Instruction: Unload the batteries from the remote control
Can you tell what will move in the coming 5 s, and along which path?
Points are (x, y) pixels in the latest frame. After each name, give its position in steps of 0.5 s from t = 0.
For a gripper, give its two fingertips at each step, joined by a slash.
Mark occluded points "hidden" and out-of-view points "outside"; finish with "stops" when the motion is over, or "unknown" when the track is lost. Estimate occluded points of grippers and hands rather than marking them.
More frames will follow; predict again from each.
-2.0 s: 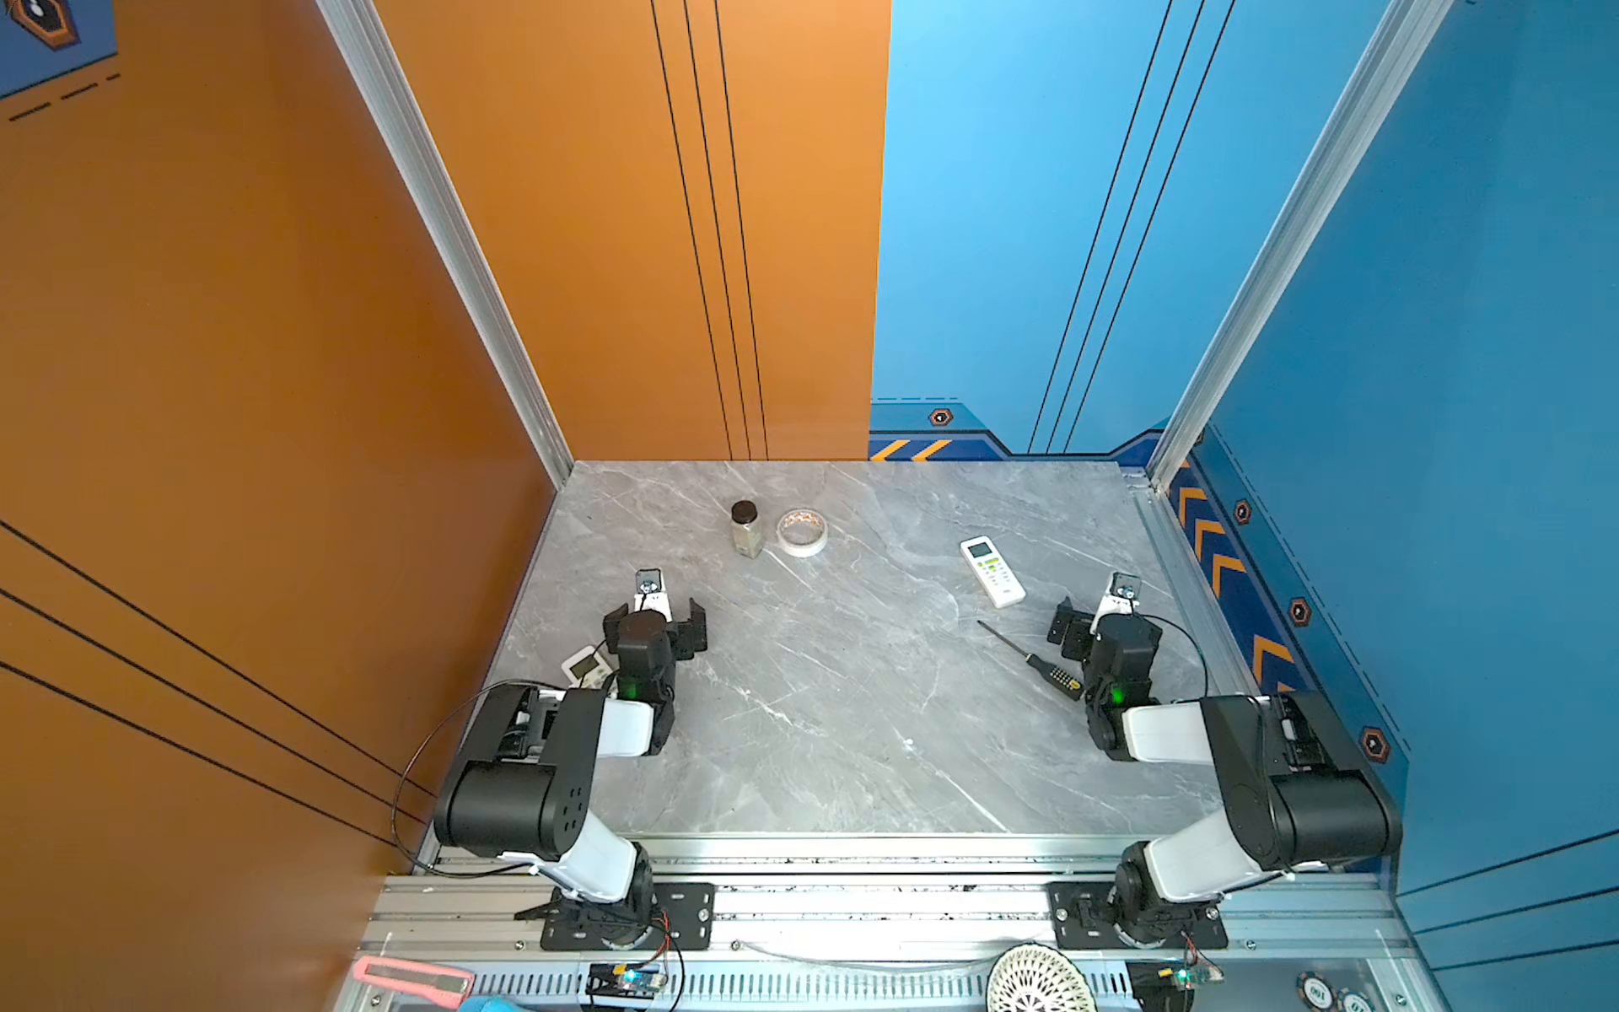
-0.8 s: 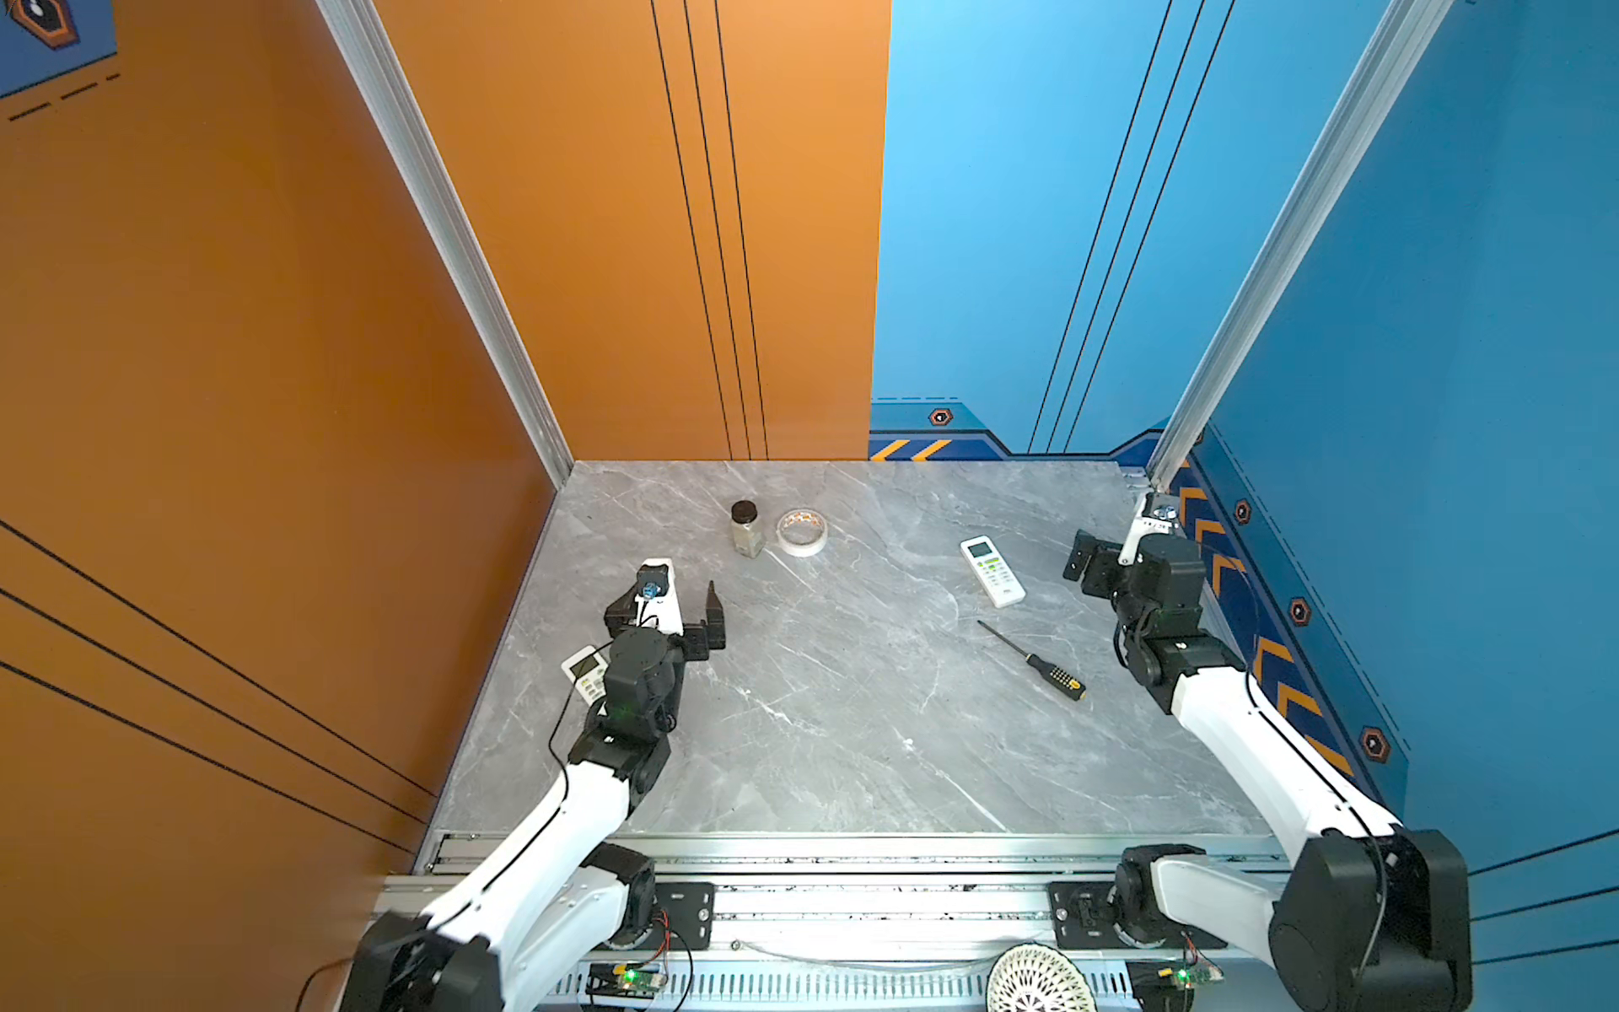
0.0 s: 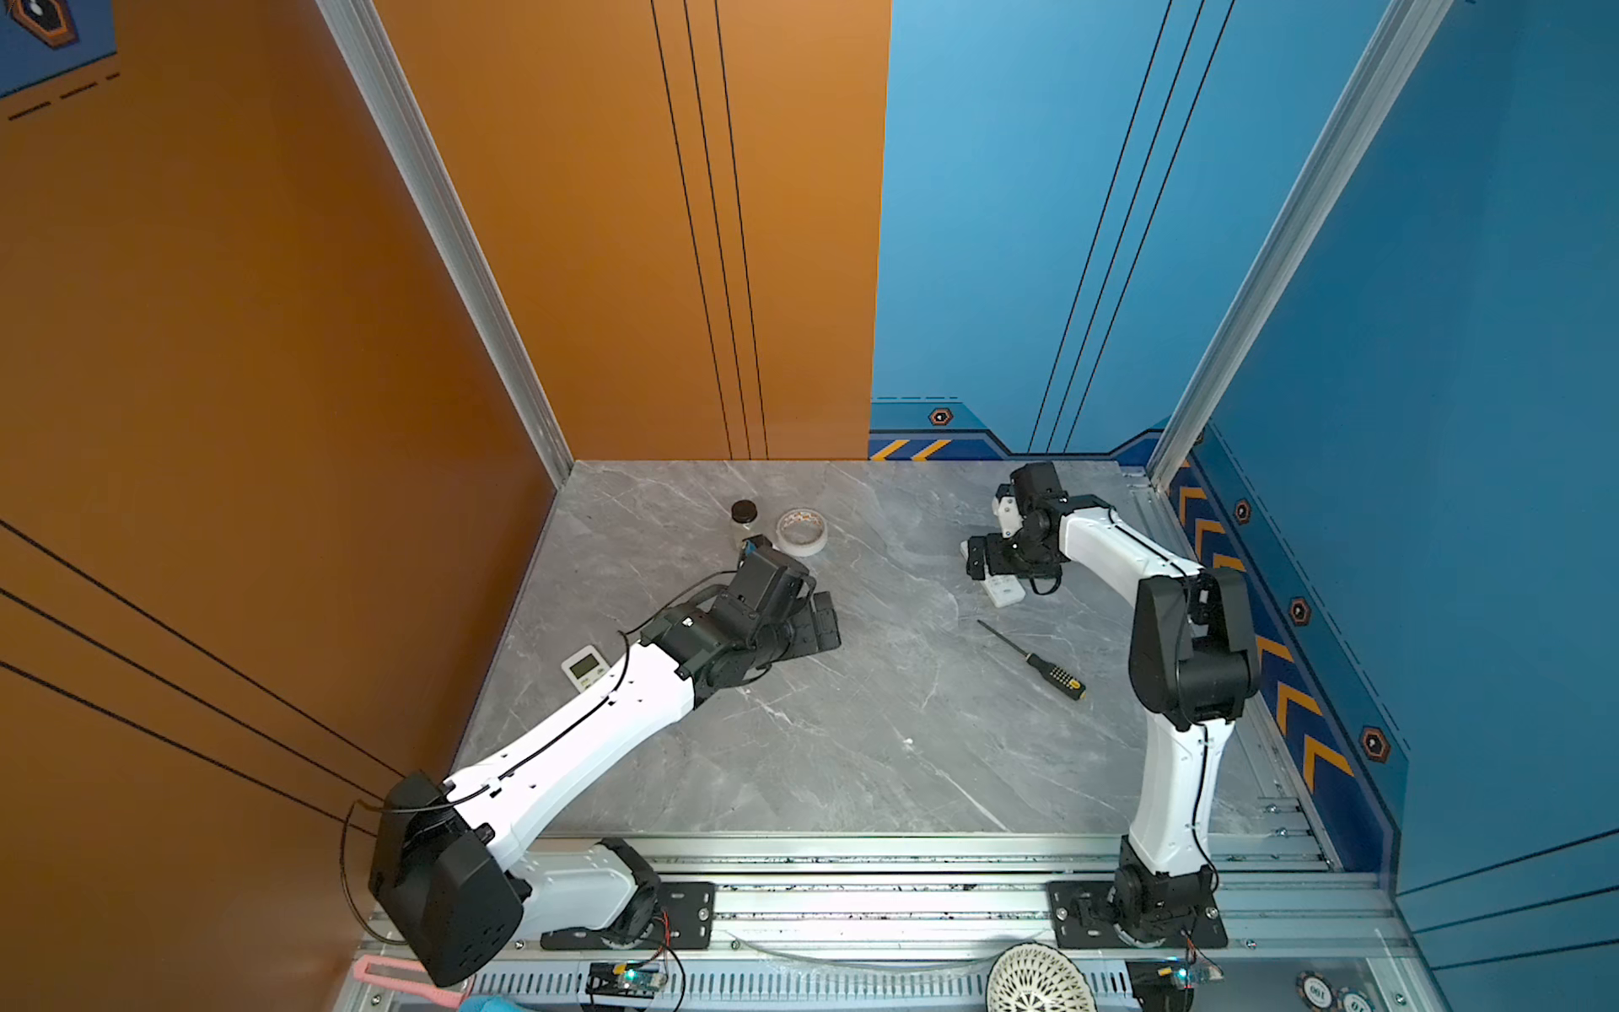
white remote control: (992, 569) (992, 569) (992, 569) (947, 554) (906, 548) (880, 583) (846, 571) (847, 549) (849, 561) (845, 577) (817, 593)
robot's left gripper: (770, 632)/(834, 616) (770, 626)/(831, 605) (778, 612)/(836, 588) (833, 556)/(871, 507) (864, 583)/(889, 523) (856, 593)/(869, 562) (802, 551)/(814, 520) (818, 521)/(835, 507) (854, 528)/(869, 520) (811, 544)/(835, 509) (819, 631)/(832, 568)
robot's right gripper: (969, 570)/(1022, 569) (975, 591)/(1022, 583) (991, 593)/(1015, 587) (956, 579)/(984, 563) (914, 591)/(941, 566) (887, 624)/(907, 592) (876, 586)/(934, 544) (877, 588)/(904, 547) (871, 594)/(883, 569) (874, 599)/(878, 589) (881, 592)/(884, 583)

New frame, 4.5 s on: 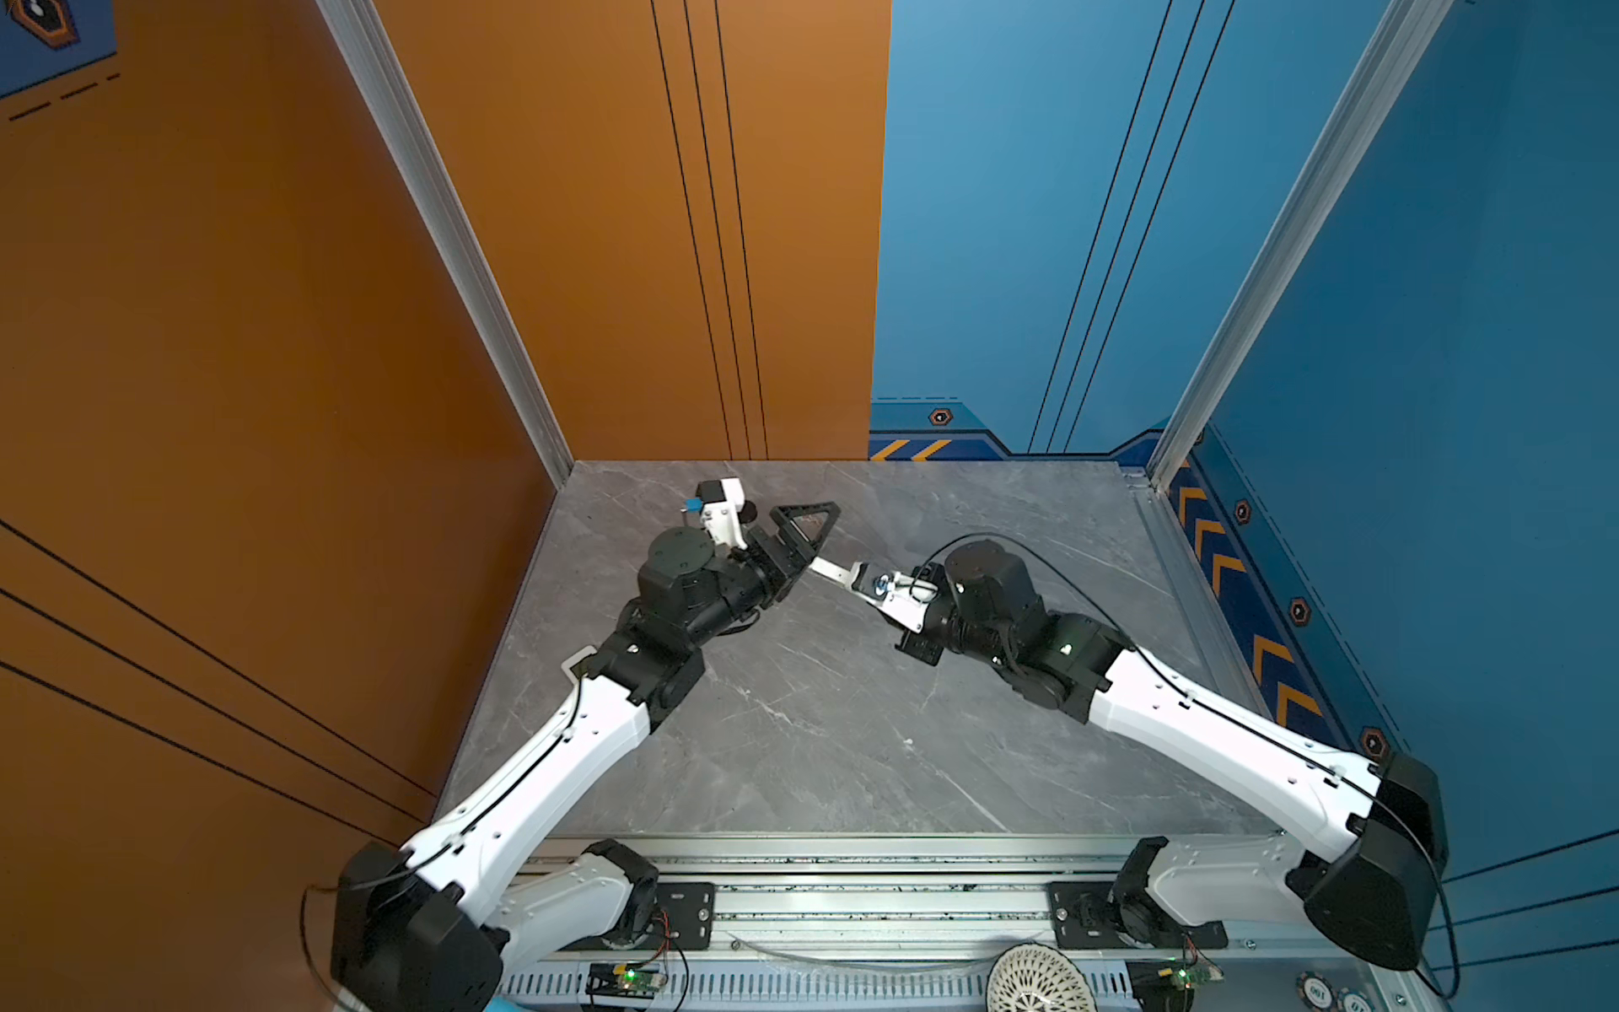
white remote control: (845, 577) (817, 593) (789, 610) (760, 639) (772, 647) stops
robot's left gripper: (811, 544)/(835, 509) (819, 631)/(832, 568) (805, 615)/(806, 605) (723, 616)/(727, 609) (747, 619)/(752, 614) stops
robot's right gripper: (874, 599)/(878, 589) (881, 592)/(884, 583) (857, 638)/(864, 604) (872, 642)/(924, 617) (818, 641)/(833, 662) (795, 642)/(804, 658) (797, 655)/(804, 665) (795, 654)/(803, 665) (798, 659)/(806, 667) (800, 665)/(803, 667) (809, 647)/(812, 649)

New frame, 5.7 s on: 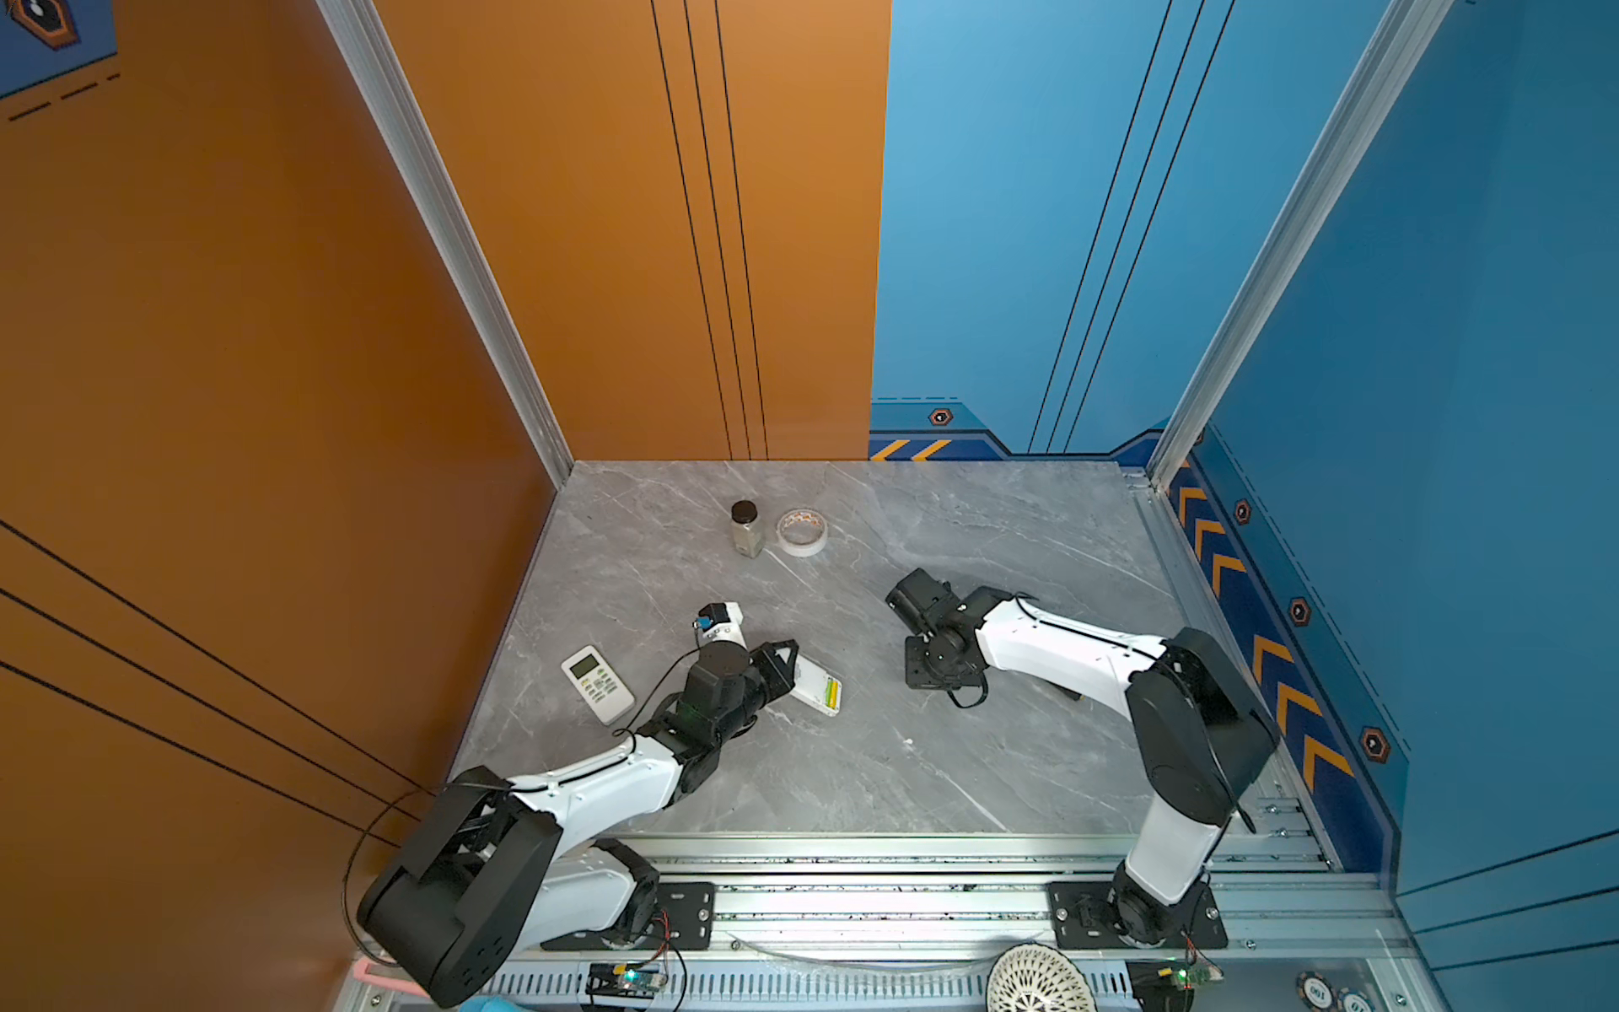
white remote control: (804, 678) (807, 678) (835, 706) stops
black and yellow screwdriver: (1035, 660) (1035, 660) (1035, 660) (1035, 660) (991, 642) (951, 630) (926, 645) (901, 660) (904, 635) (916, 620) (920, 623)
robot's left gripper: (788, 648)/(795, 644) (790, 650)/(797, 645) (781, 696)/(819, 658) (740, 668)/(787, 624) (820, 610)/(860, 560) (900, 612)/(921, 558) (889, 623)/(890, 622) (845, 638)/(845, 636) (856, 603)/(855, 601) stops
robot's right gripper: (929, 676)/(934, 676) (969, 631)/(1021, 645) (1044, 666)/(1102, 670) (1033, 684)/(1067, 677) (1014, 664)/(1026, 656) (966, 666)/(975, 653) (951, 693)/(958, 679) (971, 578)/(1015, 563) (914, 606)/(941, 591) (910, 629)/(931, 610) (914, 631)/(920, 625)

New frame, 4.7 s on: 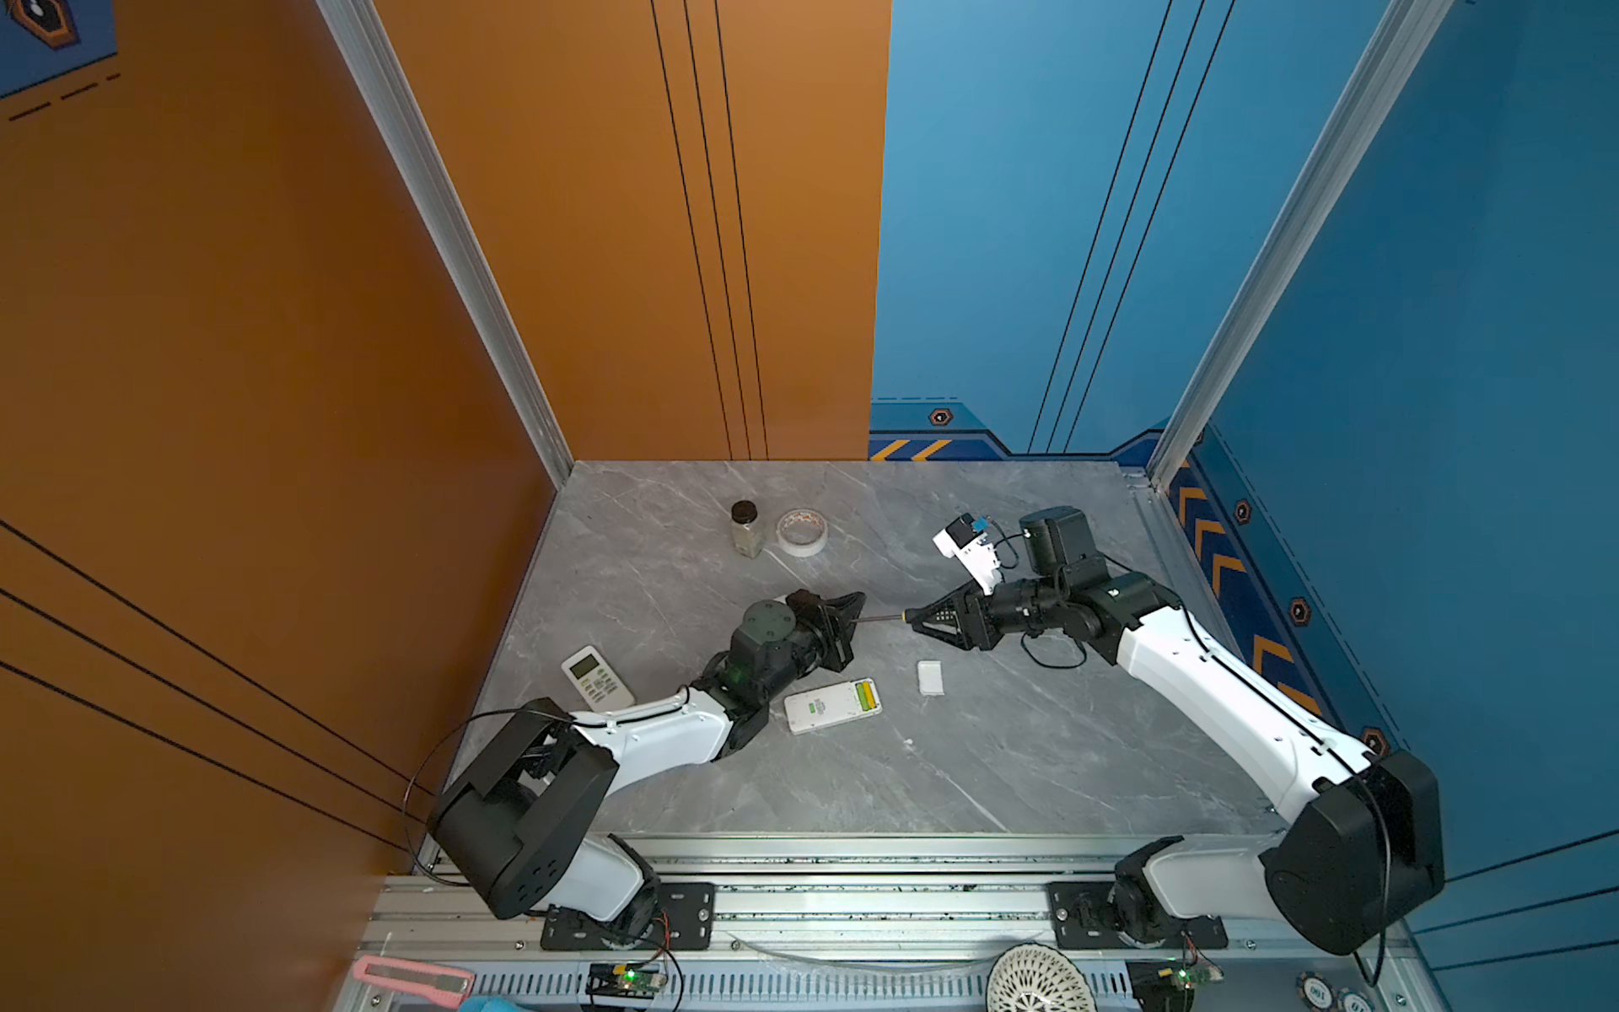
black and yellow screwdriver: (916, 620) (923, 625) (969, 643) (948, 672) (923, 686) (919, 690) (921, 693) hidden hidden hidden hidden
robot's left gripper: (864, 596)/(863, 594) (879, 620)/(866, 577) (750, 624)/(764, 565) (763, 671)/(805, 703) (787, 686)/(809, 733) (801, 695)/(816, 740) (804, 700)/(815, 733) (814, 687)/(824, 721) stops
robot's right gripper: (913, 625)/(924, 616) (920, 632)/(929, 626) (963, 650)/(977, 650) (934, 687)/(951, 687) (894, 699)/(911, 700) stops

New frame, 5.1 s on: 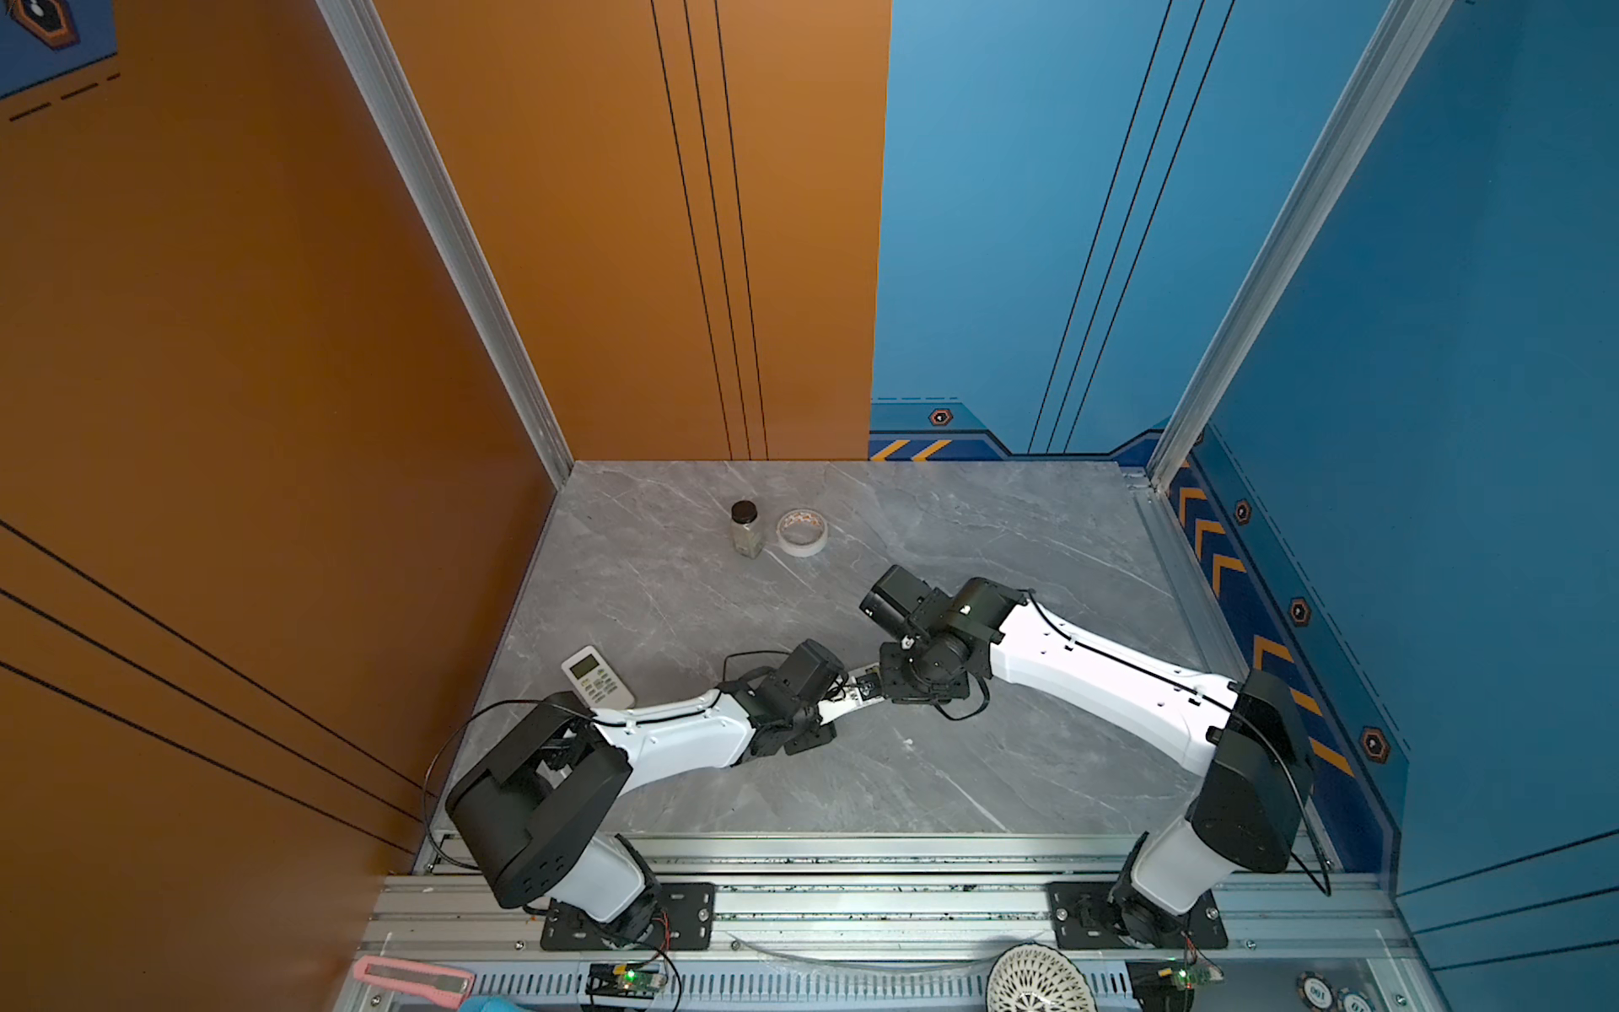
robot's right gripper: (895, 691)/(912, 691) (890, 685)/(907, 685) (893, 687)/(911, 688) (892, 689)/(909, 690) (892, 716)/(909, 717) (889, 730)/(903, 731) (888, 732)/(902, 733) (892, 729)/(906, 729) (892, 726)/(905, 726) (894, 713)/(907, 714) (887, 692)/(900, 693)

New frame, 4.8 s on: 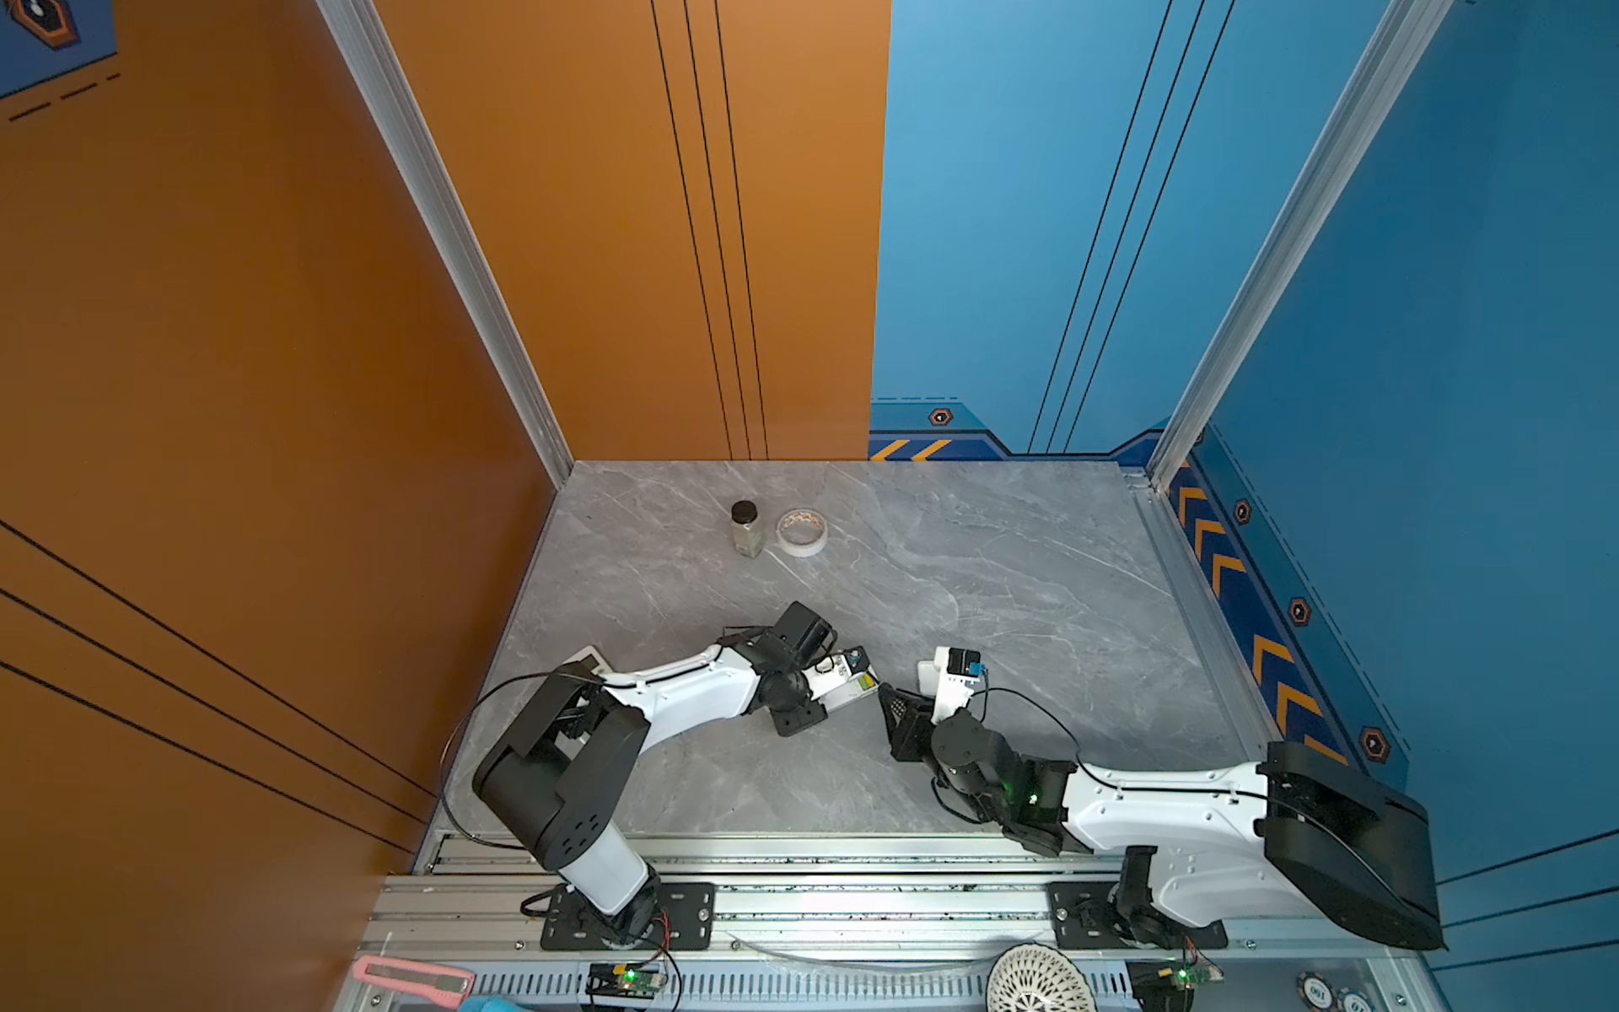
black and yellow screwdriver: (906, 708) (922, 703) (936, 710) (944, 714) (943, 712) (940, 711) (935, 718) (924, 728) (913, 726) (923, 701) (926, 698)
robot's right gripper: (881, 693)/(894, 694) (916, 691)/(930, 695) (910, 703)/(924, 707) (924, 713)/(939, 718) (926, 708)/(941, 714) (921, 709)/(936, 716) (917, 709)/(931, 716) (913, 731)/(926, 734) (905, 721)/(918, 722) (914, 698)/(927, 700) (926, 696)/(939, 701)

